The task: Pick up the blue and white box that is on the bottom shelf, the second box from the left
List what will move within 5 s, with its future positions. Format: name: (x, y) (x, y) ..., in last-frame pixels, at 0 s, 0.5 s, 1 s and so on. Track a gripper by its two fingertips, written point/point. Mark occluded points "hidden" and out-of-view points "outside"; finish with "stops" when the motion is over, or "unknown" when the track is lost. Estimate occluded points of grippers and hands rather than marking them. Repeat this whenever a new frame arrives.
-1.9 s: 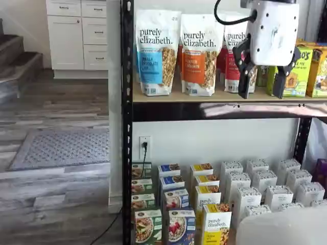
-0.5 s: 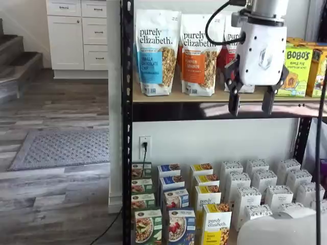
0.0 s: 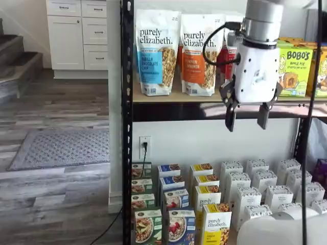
robot gripper: (230, 131)/(263, 129) (225, 144)/(257, 141) (220, 155)/(251, 153) (219, 164)/(248, 162) (216, 173)/(244, 171) (209, 181)/(236, 180) (203, 190)/(230, 189) (197, 198)/(224, 199) (192, 206)/(219, 206) (189, 211)/(215, 211) (186, 217)/(213, 216)

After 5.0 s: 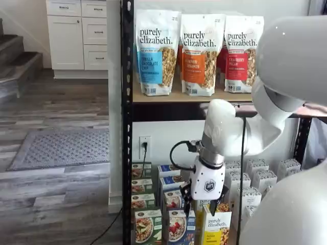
robot gripper: (186, 217)/(213, 216) (186, 219)/(212, 218) (186, 220)/(211, 219) (186, 221)/(210, 220) (185, 222)/(210, 220) (184, 224)/(209, 223) (184, 225)/(208, 223) (184, 226)/(208, 225) (183, 228)/(208, 227) (183, 227)/(206, 226) (183, 225)/(206, 224)

